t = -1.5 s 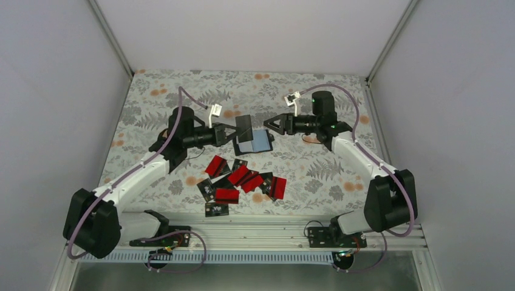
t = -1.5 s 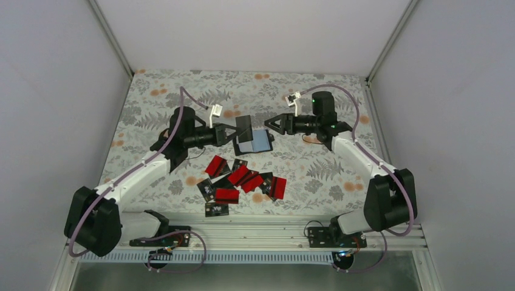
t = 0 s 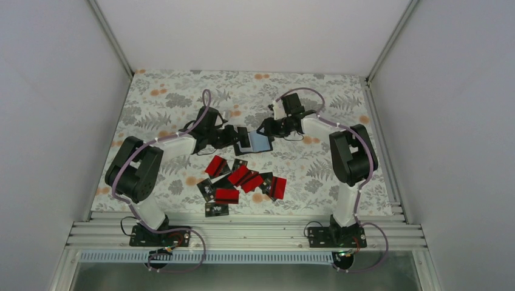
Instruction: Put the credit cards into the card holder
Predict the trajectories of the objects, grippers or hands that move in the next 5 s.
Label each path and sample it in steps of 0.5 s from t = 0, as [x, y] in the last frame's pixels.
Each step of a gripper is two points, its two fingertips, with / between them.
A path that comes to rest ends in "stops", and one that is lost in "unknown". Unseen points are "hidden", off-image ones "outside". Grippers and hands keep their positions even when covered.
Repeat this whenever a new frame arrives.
robot's right gripper: [257, 132]/[264, 133] [262, 134]/[270, 134] [266, 136]/[271, 136] [270, 142]/[271, 142] stops

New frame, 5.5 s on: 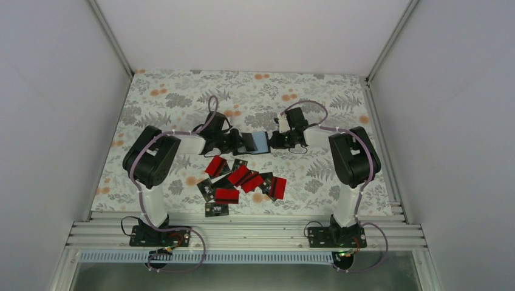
black credit card: [249, 142] [249, 142] [253, 142] [255, 141] stops
robot's left gripper: [247, 143]/[247, 143] [247, 144]/[248, 144] [251, 143]/[251, 143] [253, 143]/[253, 143] [255, 143]/[256, 143] [257, 143]/[257, 143] [254, 145]/[257, 144] [249, 146]/[258, 143] [248, 144]/[251, 144] stops

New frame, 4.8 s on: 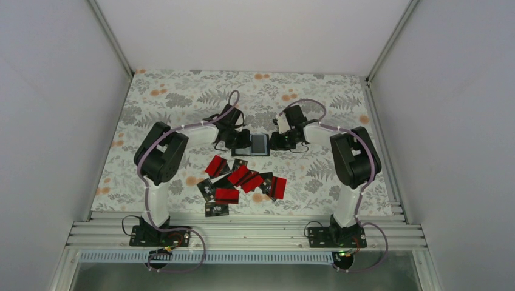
robot's left gripper: [251, 145]/[251, 145] [253, 144]/[253, 144] [253, 144]/[253, 144] [253, 145]/[253, 145] [253, 145]/[253, 145] [253, 145]/[253, 145] [253, 145]/[253, 145] [252, 144]/[252, 144] [243, 135]/[243, 135] [224, 139]/[225, 139] [216, 143]/[217, 143]
robot's right gripper: [267, 147]/[271, 147] [265, 145]/[268, 145] [263, 145]/[268, 146] [263, 145]/[268, 146] [262, 146]/[266, 147] [261, 146]/[265, 146] [261, 145]/[264, 146] [259, 144]/[262, 144] [256, 143]/[259, 143] [252, 139]/[255, 139] [245, 139]/[249, 139]

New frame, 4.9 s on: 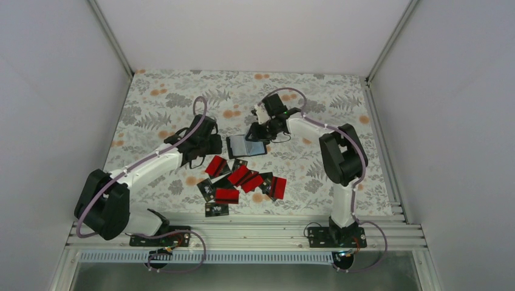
robot's left gripper: [216, 143]/[218, 143] [211, 146]/[213, 146] [214, 147]/[217, 147] [224, 166]/[233, 169] [213, 196]/[226, 198] [199, 212]/[218, 210] [200, 217]/[218, 213] [204, 216]/[217, 212] [212, 216]/[218, 214] [214, 214]/[217, 213] [218, 200]/[218, 200]
robot's right gripper: [246, 139]/[250, 139] [231, 147]/[237, 147] [230, 146]/[237, 146] [253, 165]/[261, 165] [241, 192]/[250, 190] [233, 194]/[242, 192] [234, 194]/[243, 191] [235, 194]/[244, 192] [236, 194]/[244, 192] [237, 194]/[246, 192] [241, 191]/[250, 188]

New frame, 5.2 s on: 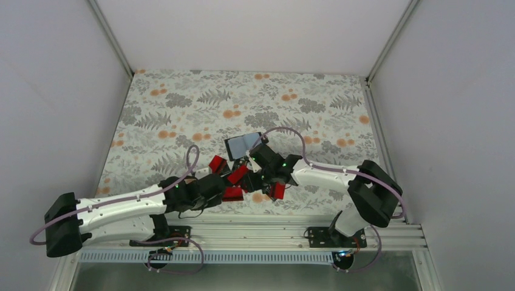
black credit card: hidden hidden hidden [256, 155] [259, 159] [262, 162] [264, 164] [264, 160] [264, 153] [259, 145] [255, 144]
robot's left gripper: [215, 196]/[215, 196] [209, 173]/[209, 173] [237, 150]/[238, 151] [247, 159]/[247, 160] [249, 161]/[249, 161] [251, 160]/[251, 160] [252, 159]/[252, 159] [249, 153]/[251, 156] [230, 137]/[241, 144] [219, 141]/[229, 142] [222, 145]/[224, 145]
robot's right gripper: [242, 186]/[251, 183] [249, 160]/[259, 158] [253, 147]/[261, 142] [256, 157]/[261, 147] [257, 159]/[258, 156] [260, 161]/[261, 158] [263, 159]/[263, 158] [262, 156]/[262, 156] [262, 148]/[262, 148] [257, 143]/[258, 143] [255, 141]/[256, 141]

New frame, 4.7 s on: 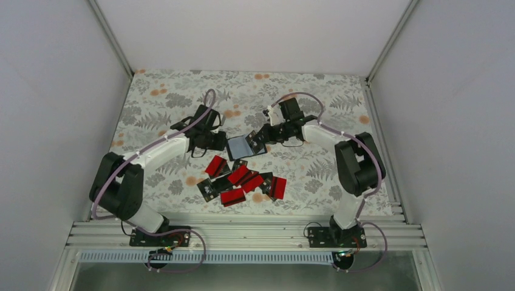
robot's right gripper: [254, 139]/[255, 139] [255, 144]/[255, 144] [253, 143]/[253, 143] [251, 143]/[252, 143] [249, 142]/[250, 142] [247, 142]/[248, 142] [245, 141]/[246, 141] [246, 142]/[246, 142] [246, 141]/[246, 141] [244, 141]/[245, 141] [240, 142]/[243, 144]

